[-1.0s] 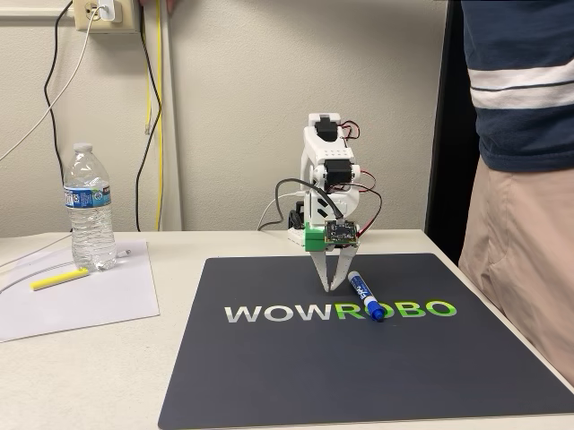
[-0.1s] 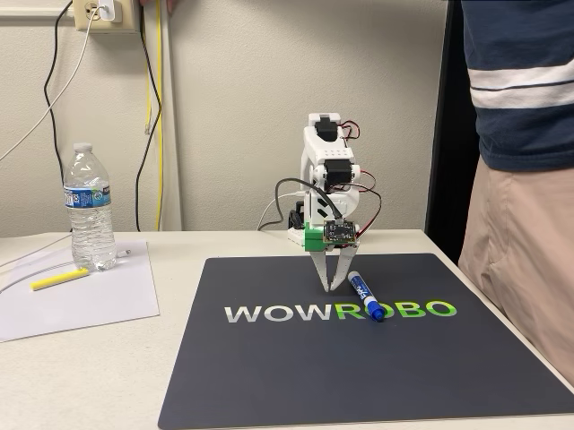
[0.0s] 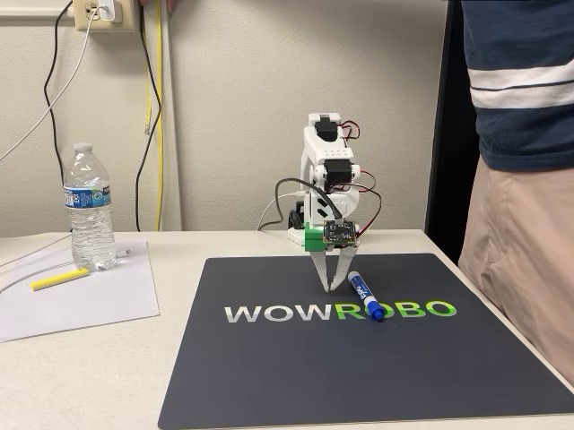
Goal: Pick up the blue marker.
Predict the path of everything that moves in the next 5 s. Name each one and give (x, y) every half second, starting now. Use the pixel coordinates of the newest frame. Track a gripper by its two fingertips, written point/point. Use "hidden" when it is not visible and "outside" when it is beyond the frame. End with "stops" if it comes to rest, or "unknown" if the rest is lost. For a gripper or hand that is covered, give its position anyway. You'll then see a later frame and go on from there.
blue marker: (366, 297) (366, 297) (366, 297) (366, 297) (366, 297) (366, 297) (366, 297) (366, 297) (358, 297) (349, 288) (345, 266)
white robot gripper: (327, 291)/(332, 289) (327, 287)/(332, 285) (327, 255)/(332, 253) (327, 244)/(345, 242) (333, 238)/(363, 235) (342, 254)/(391, 244) (340, 281)/(393, 274) (339, 293)/(386, 289) (339, 298)/(370, 297) (339, 298)/(355, 298) (338, 297)/(347, 296)

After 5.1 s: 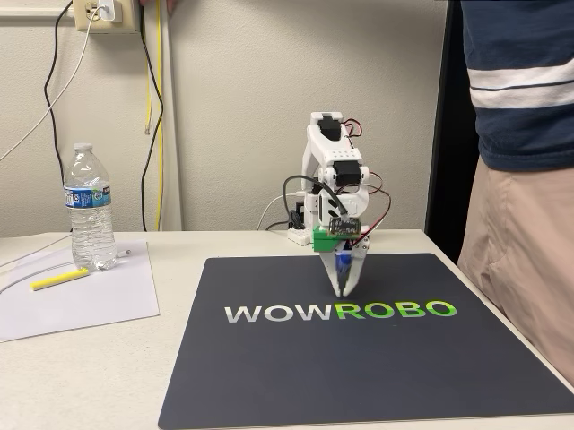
blue marker: (343, 260) (345, 262) (351, 283) (348, 286) (348, 286) (348, 286) (346, 285) (339, 282) (335, 244) (332, 207) (329, 179)
white robot gripper: (338, 297)/(345, 296) (338, 286)/(352, 284) (337, 287)/(368, 286) (326, 273)/(358, 273) (326, 279)/(358, 280) (332, 287)/(364, 289) (332, 288)/(355, 289) (332, 285)/(347, 287) (332, 247)/(342, 247) (331, 210)/(337, 207) (331, 182)/(334, 178)

